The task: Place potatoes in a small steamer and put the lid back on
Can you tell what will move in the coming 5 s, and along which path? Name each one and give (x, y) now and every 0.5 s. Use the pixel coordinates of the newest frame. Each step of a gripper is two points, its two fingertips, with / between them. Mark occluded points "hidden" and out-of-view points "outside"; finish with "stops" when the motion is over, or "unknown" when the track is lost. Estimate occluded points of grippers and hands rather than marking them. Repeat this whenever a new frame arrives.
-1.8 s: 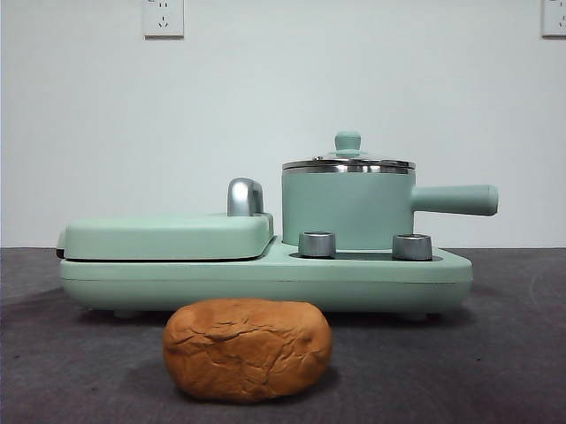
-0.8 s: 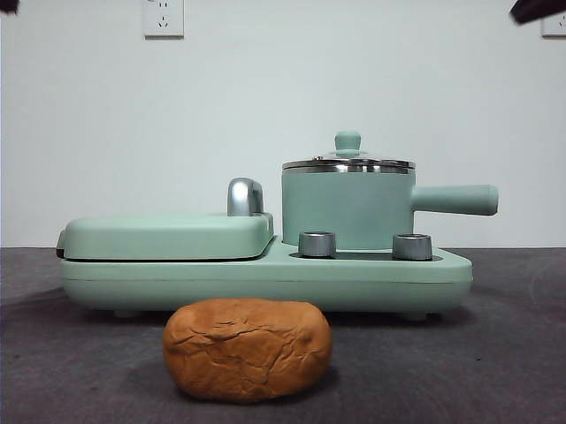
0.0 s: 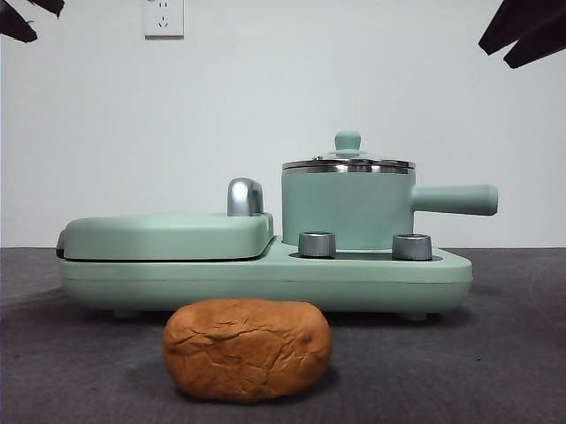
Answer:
glass lid with green knob: (348, 157) (348, 157) (348, 157) (348, 157) (348, 157) (348, 157) (348, 157) (345, 150) (326, 99) (260, 38) (160, 24)
left gripper: (34, 39)/(60, 13) (107, 46)/(135, 25) (208, 82)/(237, 68) (291, 113)/(321, 104) (330, 134)/(362, 128) (337, 150)/(369, 147) (341, 149)/(367, 147) (338, 139)/(364, 136) (321, 83)/(349, 80) outside outside
right gripper: (483, 49)/(508, 64) (483, 49)/(508, 64) (482, 49)/(508, 64) (480, 47)/(506, 62) (477, 44)/(504, 59) (476, 43)/(503, 58) (476, 42)/(503, 57) (478, 44)/(506, 58) (478, 45)/(507, 59) (474, 39)/(501, 57) (440, 52)/(466, 75)

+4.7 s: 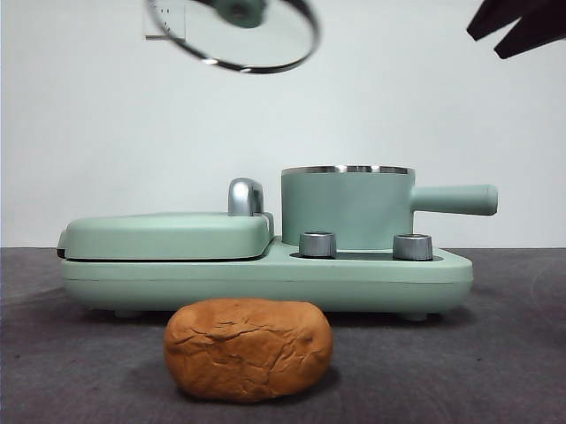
brown potato: (248, 350) (248, 350) (248, 350) (248, 350) (256, 336) (310, 226) (368, 78) (359, 101) (352, 163) hidden hidden
glass lid with green knob: (233, 20) (142, 24) (118, 19) (103, 16) (104, 14) (104, 14) (104, 14) (104, 14) (104, 14) (106, 21) (107, 25)
right gripper: (471, 36)/(498, 56) (419, 77)/(444, 98) (335, 199)/(356, 200) (268, 308)/(289, 291) (254, 350)/(280, 324) (301, 235)/(343, 222) (346, 73)/(402, 80) (340, 99)/(390, 101) (336, 163)/(373, 160) (334, 186)/(366, 182) (343, 100)/(382, 105)

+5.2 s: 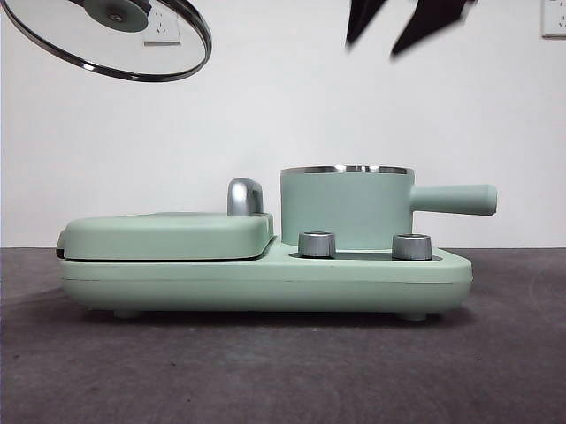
glass lid with green knob: (107, 25) (107, 25) (120, 20) (189, 24) (284, 65) (323, 110) (339, 137) (343, 152) (345, 156) stops
left gripper: outside outside outside outside (276, 46)/(306, 39) (317, 95)/(344, 91) (334, 124)/(359, 121) (338, 142)/(364, 139) (340, 148)/(366, 145) (340, 150)/(368, 148) (328, 141)/(358, 135)
right gripper: (348, 46)/(393, 57) (435, 1)/(471, 8) (525, 50)/(541, 62) (562, 55)/(564, 71) (563, 49)/(564, 65) stops

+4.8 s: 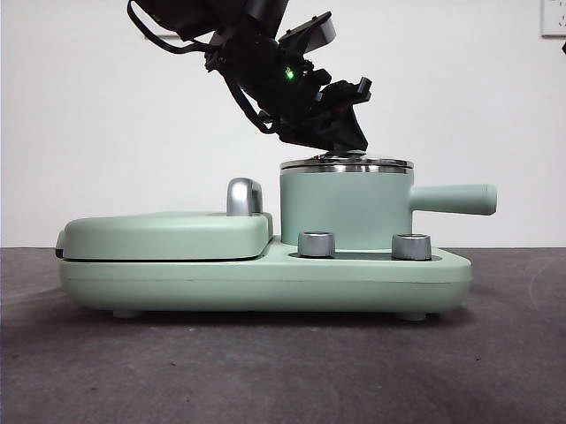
left gripper: (339, 150)/(367, 148) (315, 130)/(347, 120) (271, 104)/(305, 82) (182, 126)/(219, 93) (120, 110)/(145, 85) (98, 79)/(110, 66) (73, 71)/(82, 62) (45, 62)/(53, 53) outside outside outside

